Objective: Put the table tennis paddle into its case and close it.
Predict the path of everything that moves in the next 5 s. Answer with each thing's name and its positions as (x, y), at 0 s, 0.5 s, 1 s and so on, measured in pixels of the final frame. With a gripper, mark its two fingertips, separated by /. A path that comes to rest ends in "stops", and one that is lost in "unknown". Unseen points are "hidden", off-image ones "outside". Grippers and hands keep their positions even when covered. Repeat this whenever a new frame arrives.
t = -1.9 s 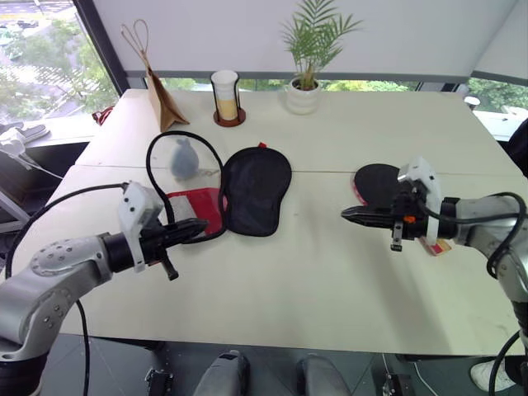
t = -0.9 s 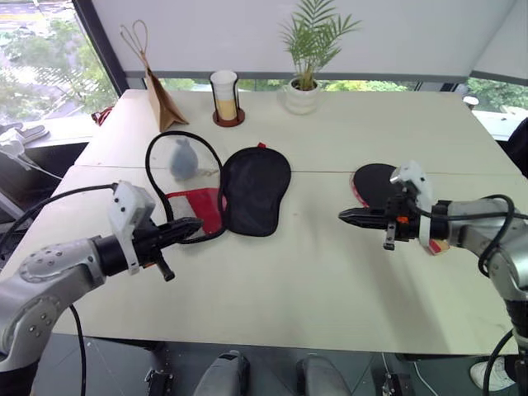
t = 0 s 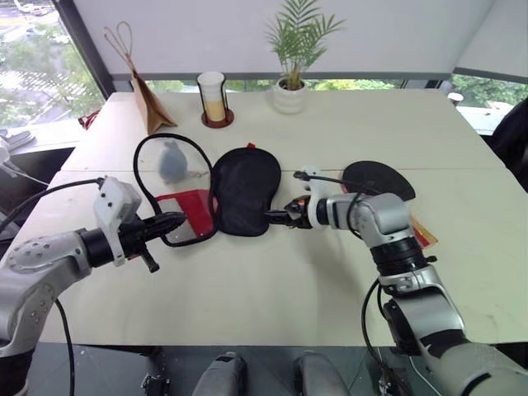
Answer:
black and red paddle case: (207, 191) (197, 192) (190, 192) (215, 207) (248, 215) (267, 217) stops
table tennis paddle: (385, 195) (373, 192) (370, 191) (380, 194) (386, 196) (388, 196) (389, 196) (386, 196) (385, 196) (382, 195) (339, 175)
blue plush keychain: (173, 163) (162, 166) (158, 167) (171, 171) (194, 179) (213, 179) stops
left gripper: (186, 217)/(185, 215) (184, 218)/(183, 215) (179, 215)/(178, 213) (180, 215)/(179, 212) (186, 216)/(185, 214) (191, 219)/(191, 216) (196, 218)/(195, 216) (202, 217)/(201, 214) (204, 215)/(203, 213) (204, 215)/(203, 213) (213, 211)/(212, 209)
right gripper: (262, 216)/(284, 207) (247, 219)/(266, 205) (244, 212)/(249, 208) (272, 217)/(276, 214) (309, 218)/(312, 215) (327, 225)/(330, 223) (332, 229)/(348, 215) (377, 216)/(404, 199) (394, 223)/(419, 209) (394, 224)/(404, 218) (352, 204)/(357, 200)

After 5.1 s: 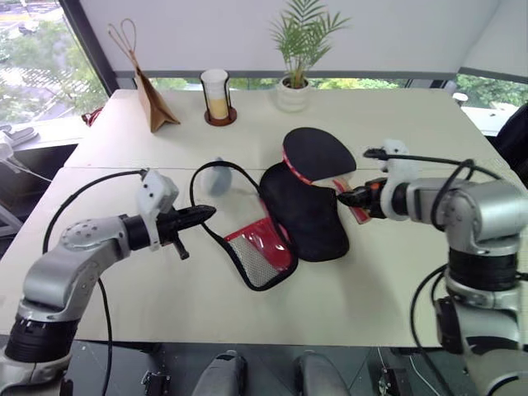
black and red paddle case: (269, 218) (267, 218) (264, 217) (262, 217) (262, 217) (264, 217) (274, 216) (288, 211) (306, 204) (305, 206) (304, 208)
table tennis paddle: (324, 167) (311, 183) (302, 192) (295, 199) (295, 199) (296, 199) (302, 200) stops
left gripper: (216, 210)/(215, 208) (217, 211)/(216, 210) (217, 214)/(216, 212) (216, 216)/(215, 215) (196, 220)/(195, 218) (177, 225)/(176, 224) (212, 224)/(211, 222) (270, 201)/(269, 199) (296, 188)/(295, 186) (266, 192)/(266, 191) (237, 196)/(236, 195)
right gripper: (337, 197)/(342, 194) (320, 212)/(328, 206) (309, 219)/(319, 211) (297, 226)/(314, 212) (306, 219)/(324, 198) (311, 216)/(327, 188) (314, 211)/(331, 182) (345, 179)/(371, 152) (367, 147)/(400, 124) (342, 168)/(370, 150) (317, 190)/(341, 176)

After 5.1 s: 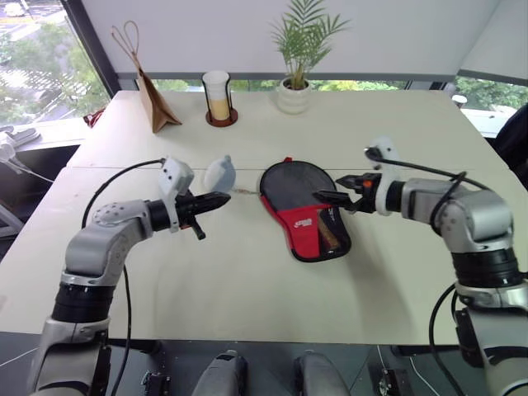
black and red paddle case: (304, 208) (304, 208) (304, 208) (300, 206) (304, 219) (308, 239) (311, 249) (311, 251) stops
table tennis paddle: (303, 200) (303, 200) (303, 200) (299, 199) (303, 210) (306, 228) (309, 237) (310, 239) stops
blue plush keychain: (219, 176) (219, 176) (219, 176) (216, 177) (221, 177) (232, 184) (238, 189) stops
left gripper: (231, 197)/(230, 196) (229, 196)/(228, 195) (233, 201)/(233, 200) (239, 215)/(238, 213) (238, 214)/(237, 212) (238, 214)/(237, 212) (238, 215)/(237, 214) (238, 215)/(237, 214) (238, 215)/(237, 214) (238, 215)/(237, 214) (233, 209)/(232, 207)
right gripper: (312, 194)/(335, 181) (314, 202)/(338, 188) (320, 228)/(326, 224) (316, 224)/(319, 220) (318, 238)/(320, 236) (323, 263)/(325, 261) (327, 274)/(329, 271) (323, 273)/(327, 270) (320, 273)/(325, 270) (348, 226)/(370, 211) (280, 230)/(293, 202)

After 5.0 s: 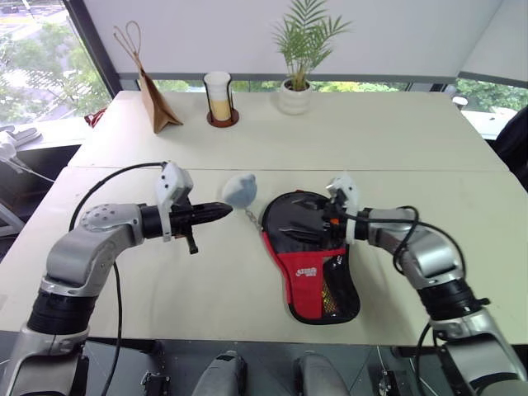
blue plush keychain: (239, 191) (239, 191) (239, 191) (239, 190) (241, 187) (252, 177) (277, 165) (306, 163) (328, 161) (338, 163) (333, 166)
left gripper: (233, 209)/(232, 207) (222, 199)/(221, 197) (226, 195)/(221, 183) (238, 200)/(227, 175) (243, 196)/(237, 181) (252, 183)/(250, 178) (276, 170)/(274, 165) (306, 166)/(304, 161) (328, 164)/(326, 159) (337, 166)/(335, 161) (328, 183)/(326, 170)
right gripper: (280, 230)/(293, 202) (277, 237)/(289, 210) (276, 238)/(287, 210) (275, 238)/(286, 210) (274, 239)/(287, 211) (272, 240)/(286, 212) (270, 243)/(284, 215) (270, 247)/(285, 219) (268, 247)/(285, 220) (268, 247)/(285, 220) (285, 235)/(303, 211)

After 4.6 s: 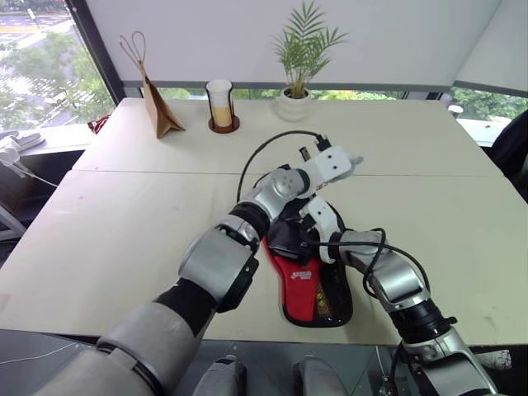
blue plush keychain: (342, 167) (330, 166) (318, 166) (313, 166) (313, 167) (312, 167) (313, 167) (323, 167) (335, 169) (351, 178) (368, 196)
left gripper: (342, 169)/(339, 164) (325, 187)/(323, 171) (309, 204)/(307, 178) (313, 224)/(308, 194) (318, 240)/(314, 214) (317, 239)/(312, 213) (316, 239)/(311, 213) (318, 239)/(313, 213) (320, 240)/(316, 213) (320, 242)/(316, 215) (316, 244)/(314, 217)
right gripper: (268, 247)/(285, 220) (289, 232)/(307, 209) (310, 217)/(330, 197) (320, 188)/(340, 173) (309, 153)/(327, 149) (298, 169)/(317, 159) (304, 170)/(313, 164) (315, 170)/(320, 165) (327, 170)/(331, 166) (343, 179)/(348, 174) (361, 197)/(366, 192)

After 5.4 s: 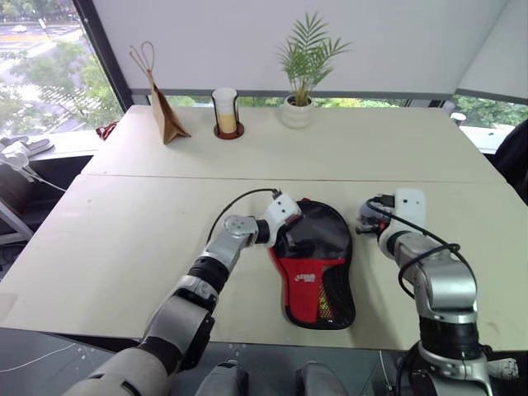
black and red paddle case: (312, 262) (317, 265) (318, 267) (317, 268) (317, 269) (317, 271) (317, 271) (319, 271) (322, 273) stops
table tennis paddle: (312, 249) (317, 252) (318, 254) (318, 255) (318, 256) (318, 257) (318, 257) (320, 258) (323, 259) stops
blue plush keychain: (375, 214) (380, 235) (380, 251) (383, 254) (387, 255) (391, 257) (389, 265) (398, 285) (410, 321) (413, 346) (426, 371)
left gripper: (315, 246)/(314, 219) (318, 246)/(317, 219) (320, 247)/(318, 221) (321, 248)/(319, 221) (322, 248)/(319, 222) (323, 248)/(320, 222) (323, 248)/(320, 222) (326, 249)/(322, 222) (331, 249)/(326, 223) stops
right gripper: (369, 215)/(374, 210) (375, 236)/(380, 230) (376, 252)/(380, 246) (383, 255)/(388, 239) (390, 254)/(395, 230) (397, 254)/(403, 221) (387, 267)/(390, 245) (396, 283)/(399, 274) (407, 318)/(409, 309) (410, 343)/(413, 333) (425, 366)/(428, 354)

